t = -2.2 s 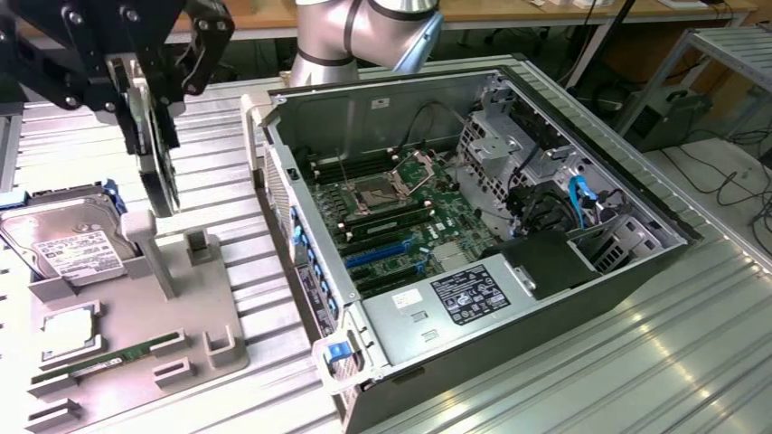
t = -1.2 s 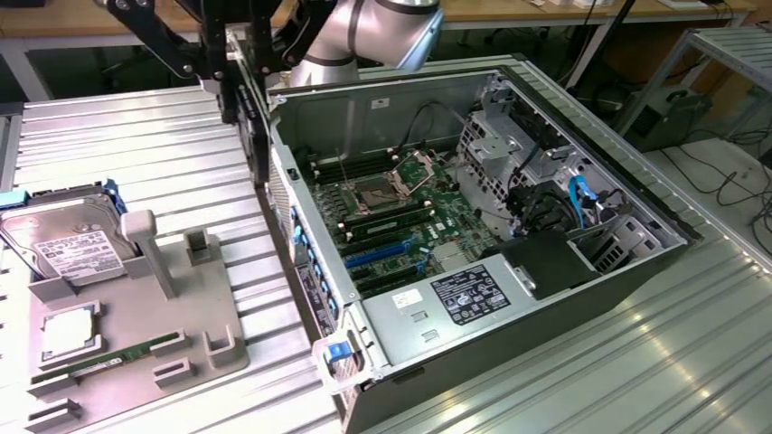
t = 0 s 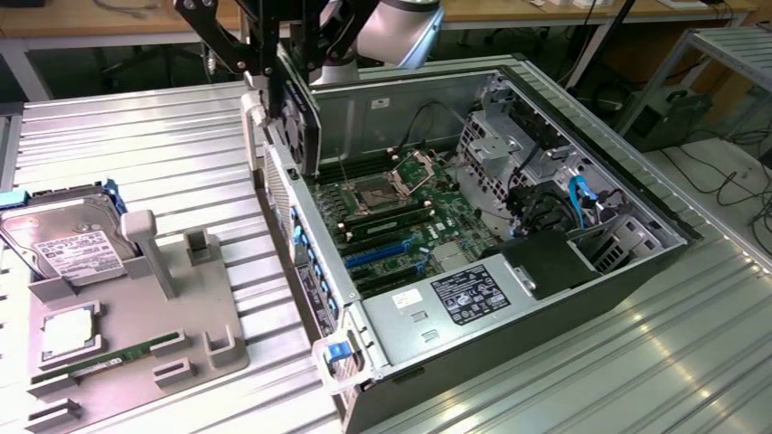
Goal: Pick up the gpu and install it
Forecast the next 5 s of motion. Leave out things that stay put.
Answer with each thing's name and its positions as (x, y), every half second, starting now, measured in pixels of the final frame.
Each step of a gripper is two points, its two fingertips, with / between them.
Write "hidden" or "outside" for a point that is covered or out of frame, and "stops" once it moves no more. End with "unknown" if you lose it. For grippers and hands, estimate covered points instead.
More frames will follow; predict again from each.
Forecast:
green graphics card with black fan: (296, 108) (299, 108) (302, 107) (306, 107) (311, 106) (315, 105) (320, 104) (325, 103) (330, 102) (335, 100) (340, 99)
gripper: (298, 105)/(276, 109) (300, 105)/(279, 108) (304, 104)/(282, 108) (307, 104)/(286, 108) (311, 104)/(291, 107) (316, 103)/(295, 107) (319, 103)/(299, 106) (324, 102)/(303, 105) (329, 101)/(309, 105) (334, 101)/(314, 104) (338, 100)/(319, 104)

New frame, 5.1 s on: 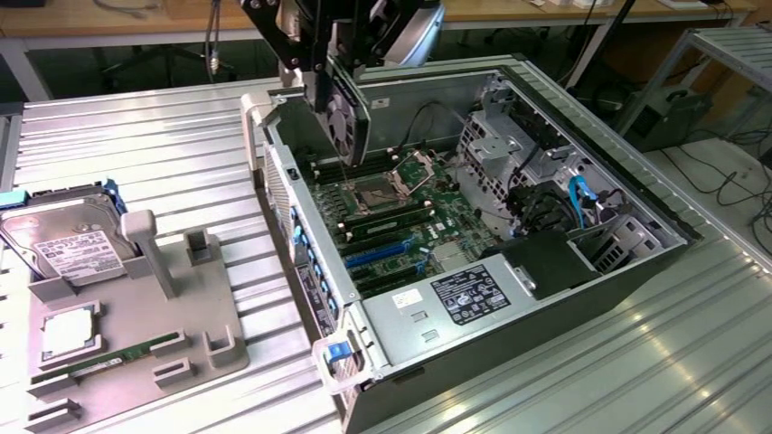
green graphics card with black fan: (341, 99) (347, 98) (354, 97) (362, 96) (372, 94) (381, 93) (393, 91) (405, 90) (417, 88) (429, 87) (441, 85)
gripper: (339, 100)/(320, 103) (345, 99)/(325, 103) (351, 99)/(332, 102) (360, 97)/(341, 101) (371, 96)/(352, 100) (378, 95)/(360, 99) (388, 94)/(370, 97) (400, 93)/(382, 96) (413, 91)/(397, 95) (426, 91)/(410, 94) (438, 90)/(423, 93)

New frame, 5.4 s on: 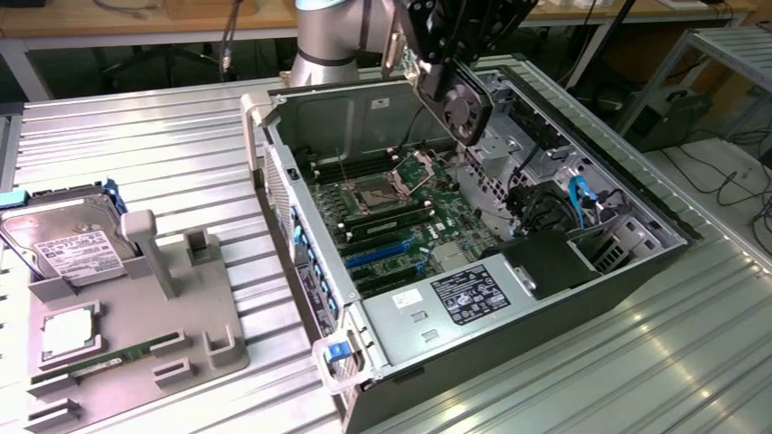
gripper: (451, 89)/(436, 92) (466, 88)/(452, 91) stops

